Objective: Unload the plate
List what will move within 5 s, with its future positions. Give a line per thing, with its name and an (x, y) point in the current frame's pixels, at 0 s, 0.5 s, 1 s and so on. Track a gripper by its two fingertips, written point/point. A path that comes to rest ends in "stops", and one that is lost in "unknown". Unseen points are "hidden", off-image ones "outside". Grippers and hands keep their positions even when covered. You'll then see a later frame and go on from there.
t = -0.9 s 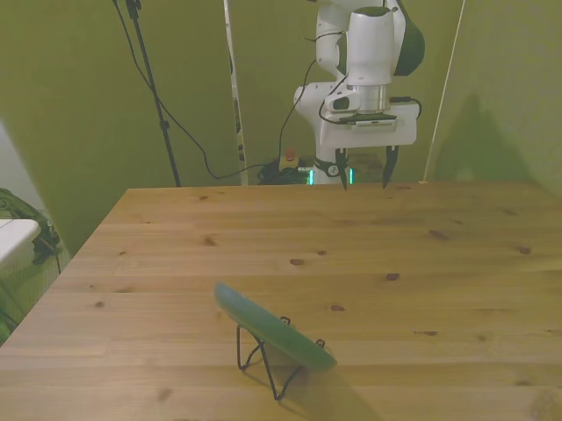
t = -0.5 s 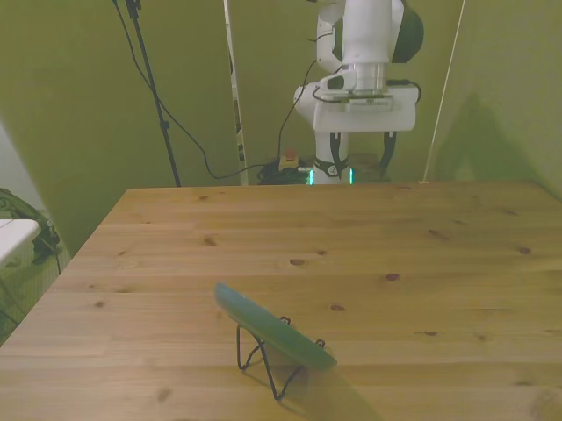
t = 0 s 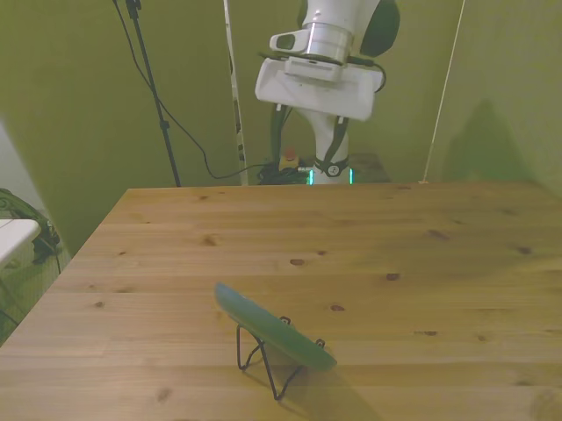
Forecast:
green plate: (274, 327) (274, 327) (274, 327) (274, 327) (274, 327) (274, 327) (273, 330) (268, 344) (263, 358) (293, 345) (386, 233)
black wire plate stand: (277, 353) (277, 353) (277, 353) (277, 353) (277, 353) (277, 353) (277, 355) (282, 368) (286, 381) (287, 374) (287, 374)
gripper: (276, 160)/(319, 170) (201, 181)/(242, 200) (226, 205)/(273, 222) (196, 221)/(244, 241) (182, 263)/(235, 282) (191, 286)/(247, 301) (192, 290)/(247, 305) (202, 293)/(238, 303) (217, 300)/(222, 301) (236, 292)/(236, 292) (317, 191)/(317, 191)

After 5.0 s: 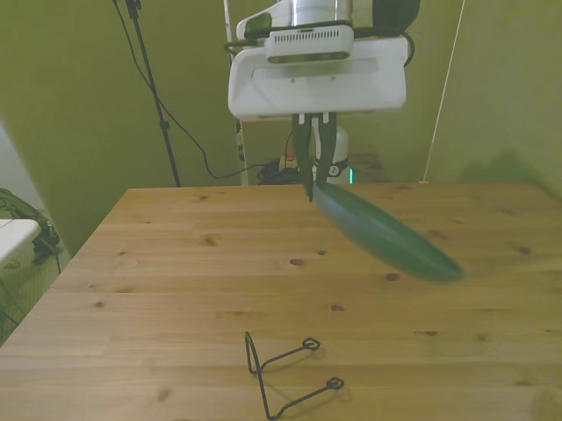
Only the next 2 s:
green plate: (386, 233) (375, 221) (335, 257) (328, 260) (324, 261)
gripper: (317, 191)/(317, 191) (325, 195)/(325, 195) (292, 243)/(292, 243) (280, 254)/(280, 254) (278, 255)/(278, 255)

